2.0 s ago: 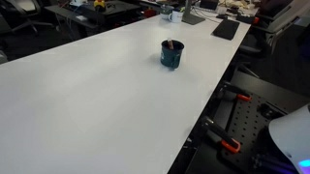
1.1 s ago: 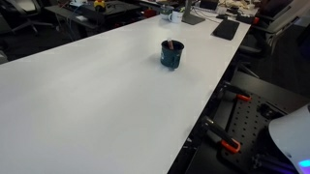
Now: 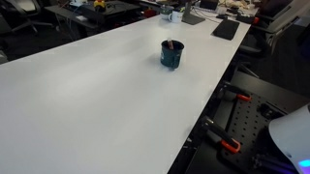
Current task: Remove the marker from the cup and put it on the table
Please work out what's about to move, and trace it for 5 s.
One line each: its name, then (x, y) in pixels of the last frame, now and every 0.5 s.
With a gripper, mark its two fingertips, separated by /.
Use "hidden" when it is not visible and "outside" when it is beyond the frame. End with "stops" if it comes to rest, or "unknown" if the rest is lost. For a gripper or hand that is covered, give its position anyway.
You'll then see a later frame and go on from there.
gripper: (187, 2)/(185, 3) (172, 11)/(172, 11) (173, 13)/(172, 13) (170, 25)/(169, 26) (169, 27)/(168, 28) (168, 33)/(167, 35) (168, 35)/(167, 36) (168, 36)/(167, 37) (169, 38)/(168, 39) stops

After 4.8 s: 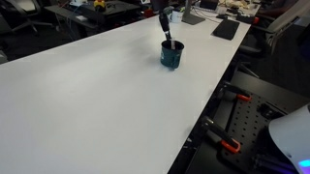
gripper: (169, 39)/(169, 40) (169, 39)/(169, 40) (170, 37)/(169, 38) (173, 37)/(170, 38) (175, 39)/(173, 41) (176, 41)/(175, 41) (175, 35)/(174, 36) (172, 30)/(169, 31) (169, 31)/(167, 32) (170, 33)/(168, 35) (171, 36)/(170, 37)

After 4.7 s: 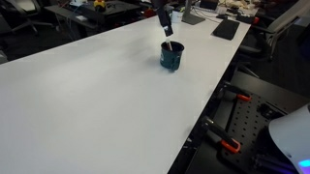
gripper: (171, 35)/(169, 36) (172, 37)/(170, 38) (172, 37)/(170, 38) (171, 39)/(171, 39) (171, 38)/(170, 39) (170, 38)/(169, 39) (170, 40)/(169, 42) (169, 42)/(169, 42) (169, 42)/(169, 42) (170, 40)/(169, 41) (172, 40)/(171, 42)

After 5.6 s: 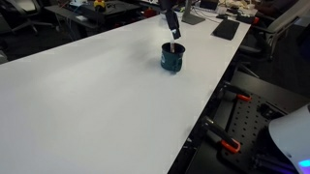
gripper: (179, 37)/(177, 39) (178, 38)/(177, 39) (176, 37)/(175, 39) (176, 40)/(176, 41) (176, 40)/(175, 42) (175, 42)/(175, 42) (175, 41)/(174, 42) stops

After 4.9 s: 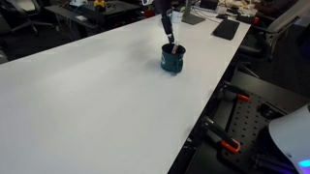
gripper: (172, 41)/(172, 43) (172, 39)/(172, 41) (175, 41)/(175, 44) (178, 43)/(178, 46) (179, 46)/(179, 46) (179, 44)/(179, 44) (178, 41)/(178, 43) (177, 42)/(177, 43) stops

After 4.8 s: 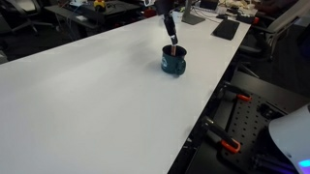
red and white marker: (173, 55) (173, 55) (174, 55) (175, 53) (175, 43) (176, 32) (180, 25) (184, 28) (182, 37) (182, 46) (181, 49)
gripper: (176, 43)/(175, 44) (175, 43)/(175, 45) (175, 44)/(175, 44) (175, 43)/(175, 44) (174, 36)/(174, 36) (177, 21)/(176, 22) (185, 8)/(184, 8) (187, 13)/(187, 13) (185, 25)/(184, 26) (185, 36)/(184, 36) (185, 40)/(183, 41)

